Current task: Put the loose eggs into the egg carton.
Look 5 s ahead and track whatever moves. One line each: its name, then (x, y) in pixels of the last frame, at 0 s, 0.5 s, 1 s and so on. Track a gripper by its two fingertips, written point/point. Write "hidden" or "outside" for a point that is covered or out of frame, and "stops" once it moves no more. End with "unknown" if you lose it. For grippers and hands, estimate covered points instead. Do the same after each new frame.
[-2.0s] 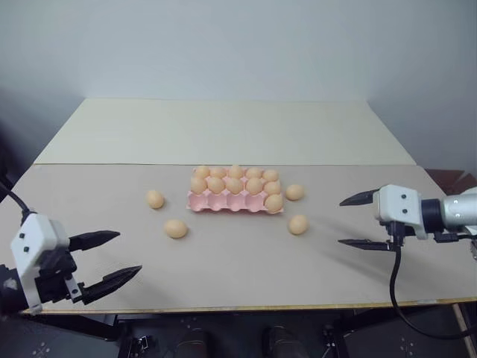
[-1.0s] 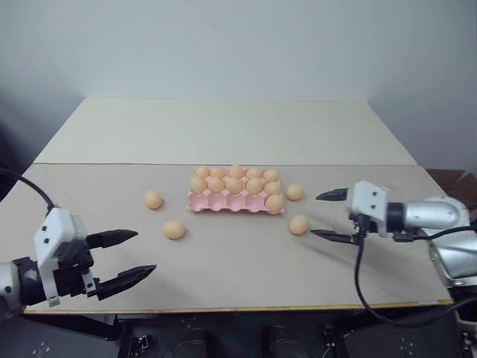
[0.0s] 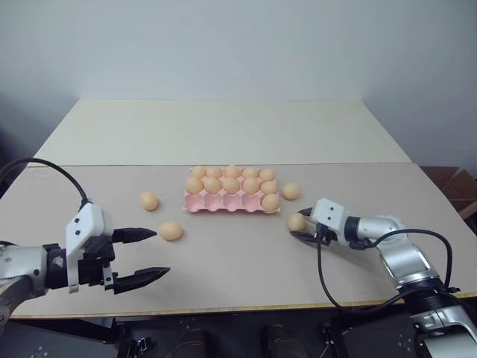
brown egg: (297, 223) (292, 202) (258, 186) (251, 202) (250, 202) (248, 202) (246, 202) (245, 203) (244, 203) (247, 202) (248, 202)
brown egg: (291, 192) (289, 191) (291, 191) (291, 191) (289, 192) (288, 191) (285, 191) (286, 191) (303, 170) (241, 183) (221, 194)
left gripper: (157, 233)/(171, 268) (155, 232)/(169, 266) (152, 232)/(168, 266) (152, 235)/(168, 268) (154, 231)/(171, 264) (156, 226)/(172, 260) (140, 231)/(157, 265) (143, 230)/(161, 265) (153, 230)/(170, 264) (151, 231)/(168, 264) (150, 235)/(167, 267)
right gripper: (297, 213)/(290, 233) (295, 192)/(285, 212) (260, 174)/(251, 195) (262, 174)/(251, 203) (306, 163)/(289, 186) (301, 175)/(289, 201) (290, 178)/(280, 202) (285, 183)/(279, 198) (304, 160)/(294, 177) (240, 173)/(233, 192) (219, 180)/(213, 202)

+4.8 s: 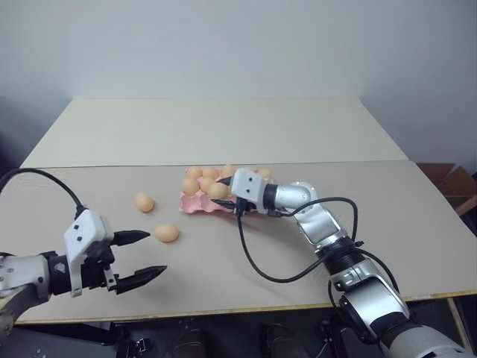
brown egg: (218, 191) (226, 198) (230, 201) (232, 201) (234, 201) stops
brown egg: (166, 233) (166, 233) (167, 233) (170, 231) (172, 231) (174, 230) (176, 232) (193, 203) (211, 188) (216, 199) (216, 199)
brown egg: (144, 202) (143, 203) (145, 202) (149, 201) (151, 200) (153, 199) (153, 199) (153, 199) (153, 199) hidden (154, 198)
left gripper: (151, 234)/(168, 266) (149, 235)/(167, 267) (127, 231)/(152, 256) (120, 226)/(148, 244) (150, 218)/(175, 234) (173, 218)/(195, 234) (183, 222)/(196, 232) (202, 194)/(213, 203) (216, 172)/(230, 185) (203, 166)/(224, 185) (134, 192)/(163, 206)
right gripper: (217, 181)/(211, 200) (222, 178)/(215, 205) (256, 184)/(251, 218) (291, 205)/(291, 243) (301, 213)/(301, 252) (304, 207)/(301, 245) (306, 202)/(301, 240) (306, 198)/(298, 234) (308, 195)/(296, 230) stops

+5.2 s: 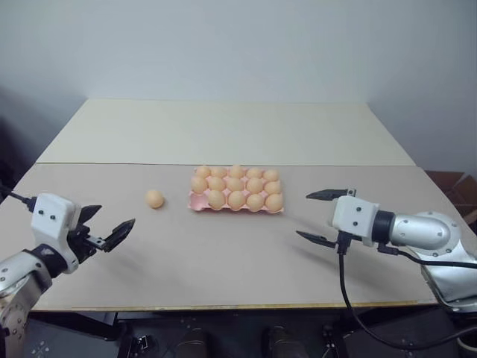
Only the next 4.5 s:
brown egg: (154, 198) (156, 198) (155, 199) (158, 196) (160, 195) (173, 192) (192, 187) (195, 198) (197, 200) (198, 200)
left gripper: (102, 206)/(136, 219) (105, 203)/(139, 216) (124, 179)/(157, 181) (144, 185)/(171, 192) (155, 186)/(175, 191) (171, 182)/(188, 187) (191, 175)/(208, 183) (168, 178)/(191, 190) (131, 208)/(152, 227) (119, 217)/(141, 242)
right gripper: (306, 197)/(296, 231) (304, 196)/(294, 230) (305, 196)/(295, 230) (310, 198)/(299, 232) (313, 198)/(301, 232) (315, 199)/(302, 233) (317, 201)/(303, 234) (317, 201)/(303, 234) (331, 203)/(319, 238) (341, 207)/(333, 243)

